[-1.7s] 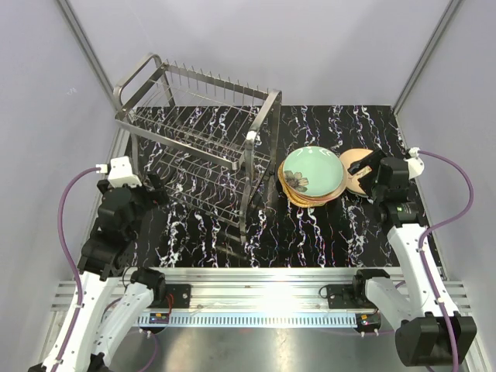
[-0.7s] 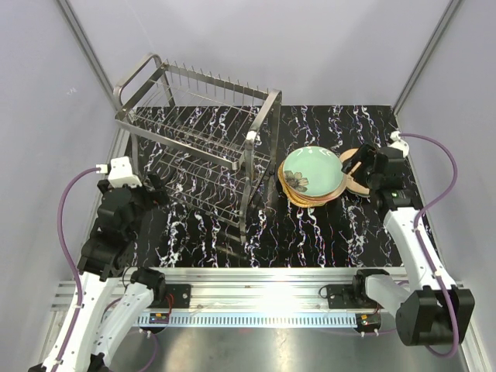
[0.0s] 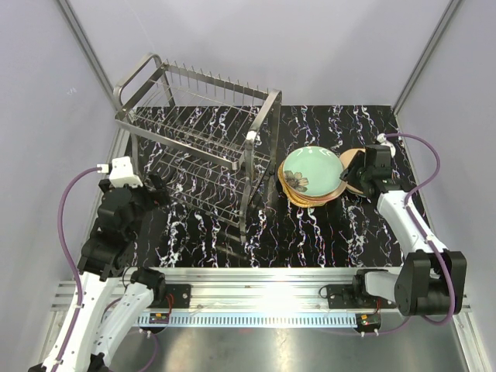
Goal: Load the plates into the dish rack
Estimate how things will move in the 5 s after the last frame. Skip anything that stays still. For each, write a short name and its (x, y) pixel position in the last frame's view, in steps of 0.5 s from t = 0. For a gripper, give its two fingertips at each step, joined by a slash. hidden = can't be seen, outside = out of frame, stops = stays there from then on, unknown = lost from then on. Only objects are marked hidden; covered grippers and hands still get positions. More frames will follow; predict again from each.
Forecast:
robot's right gripper: (343, 174)/(353, 180) (338, 172)/(346, 176) (341, 175)/(342, 176) (343, 179)/(344, 179) (345, 174)/(348, 176) (343, 175)/(349, 179) (343, 178)/(344, 178) (344, 178)/(344, 178) (338, 173)/(338, 173) (333, 171)/(338, 174) (332, 173)/(333, 174)

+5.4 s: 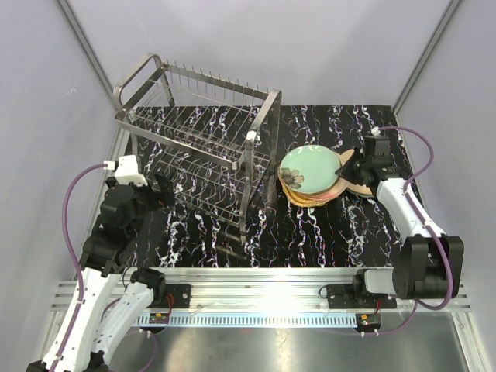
green plate with flower: (310, 169) (317, 172) (323, 177) (323, 179) (324, 180) (324, 181) (324, 181) (324, 182) (322, 185) (323, 187) (324, 189)
metal dish rack: (201, 147) (201, 147) (201, 147) (201, 147) (201, 147) (200, 146) (199, 142) (198, 138) stops
robot's left gripper: (142, 185)/(171, 182) (155, 187)/(182, 186) (184, 206)/(201, 206) (221, 213)/(237, 218) (281, 232)/(301, 238) (308, 227)/(330, 225) (305, 218)/(324, 208) (309, 212)/(325, 200) (314, 212)/(327, 202) (317, 212)/(325, 204) (317, 213)/(321, 208)
robot's right gripper: (338, 173)/(338, 173) (345, 174)/(345, 174) (350, 183)/(350, 183) (350, 187)/(350, 187) (351, 187)/(351, 187) (350, 189)/(350, 189) (350, 188)/(350, 188) (349, 190)/(349, 190) (347, 193)/(347, 193) (346, 198)/(346, 198) (344, 208)/(344, 208)

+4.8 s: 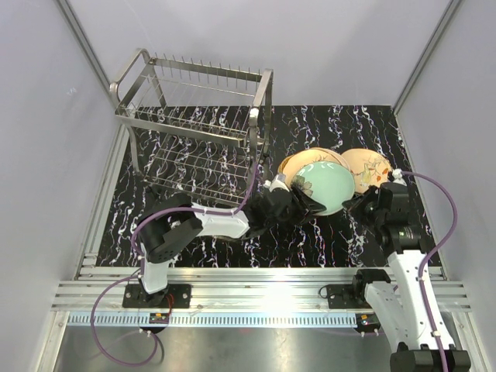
green plate with flower: (323, 188) (324, 189) (328, 191) (330, 192) (334, 196) (346, 212) (303, 219) (263, 157) (221, 80) (174, 63) (140, 57)
robot's left gripper: (317, 213)/(323, 207) (317, 213)/(320, 209) (326, 213)/(328, 211) (326, 214)/(328, 212) (325, 216)/(327, 216) (327, 230)/(329, 230) (280, 238)/(282, 238) (238, 180)/(240, 180) (205, 107)/(208, 107) (154, 90)/(156, 90) (116, 85)/(119, 85)
robot's right gripper: (345, 204)/(345, 204) (343, 209)/(343, 209) (332, 209)/(341, 217) (330, 207)/(345, 219) (339, 190)/(355, 202) (347, 180)/(365, 192) (358, 163)/(376, 176) (346, 162)/(361, 174) (341, 160)/(355, 171) (312, 165)/(325, 169) (301, 172)/(315, 174)

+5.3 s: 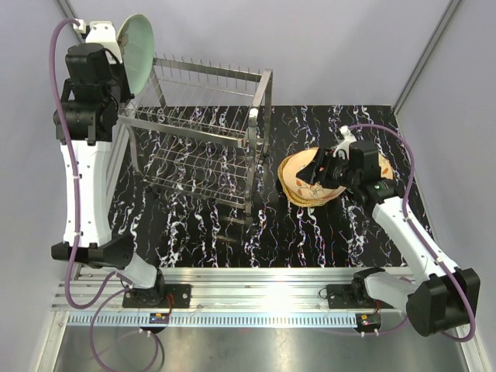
green plate with flower: (135, 56) (139, 65) (143, 72) (140, 71) (135, 68) (129, 61) (127, 58) (131, 60) (136, 65) (139, 68) (137, 70)
robot's left gripper: (116, 81)/(118, 81) (115, 83)/(117, 83) (123, 92)/(125, 92) (123, 93)/(125, 93) (117, 89)/(119, 88) (116, 88)/(118, 87) (110, 81)/(112, 80) (115, 83)/(117, 83) (124, 90)/(126, 90) (124, 90)/(126, 90) (119, 88)/(126, 88)

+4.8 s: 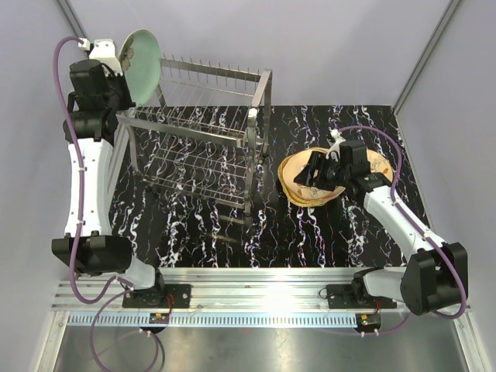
beige plate with bird: (313, 174) (313, 174) (313, 174) (313, 174) (313, 174) (313, 174) (313, 174) (312, 172) (315, 175) (313, 180) (305, 185)
robot's left gripper: (124, 91)/(126, 90) (113, 86)/(124, 85) (93, 85)/(127, 81) (84, 79)/(123, 75) (157, 136)/(185, 141) (165, 146)/(192, 153) (167, 147)/(194, 154) (167, 151)/(194, 157) (179, 169)/(202, 171) (188, 176)/(208, 177) (205, 179)/(217, 180)
robot's right gripper: (295, 180)/(309, 183) (295, 180)/(309, 183) (294, 180)/(310, 183) (312, 172)/(329, 177) (340, 177)/(355, 186) (332, 180)/(344, 188) (331, 177)/(341, 184) (336, 176)/(336, 176) (340, 177)/(340, 177) (350, 179)/(350, 179) (353, 172)/(353, 172)

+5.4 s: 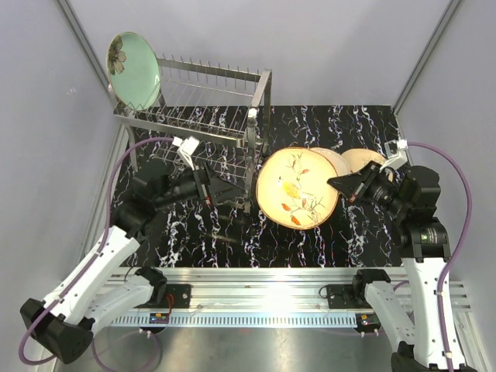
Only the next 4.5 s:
beige plate with bird: (298, 188) (294, 191) (291, 194) (282, 191) (251, 145) (206, 90) (158, 57) (134, 52) (138, 58) (142, 68)
robot's left gripper: (234, 188)/(245, 190) (272, 202)/(281, 203) (279, 199)/(281, 199) (270, 197)/(273, 197) (251, 164)/(254, 167) (178, 94)/(186, 97) (143, 62)/(150, 63) (120, 61)/(127, 61) (120, 63)/(127, 64) (128, 74)/(134, 75)
robot's right gripper: (331, 180)/(331, 180) (323, 181)/(323, 181) (320, 181)/(321, 181) (314, 183)/(326, 181) (328, 177)/(345, 176) (322, 170)/(338, 170) (314, 173)/(328, 173) (310, 174)/(323, 175) (307, 175)/(320, 176) (305, 177)/(319, 177)

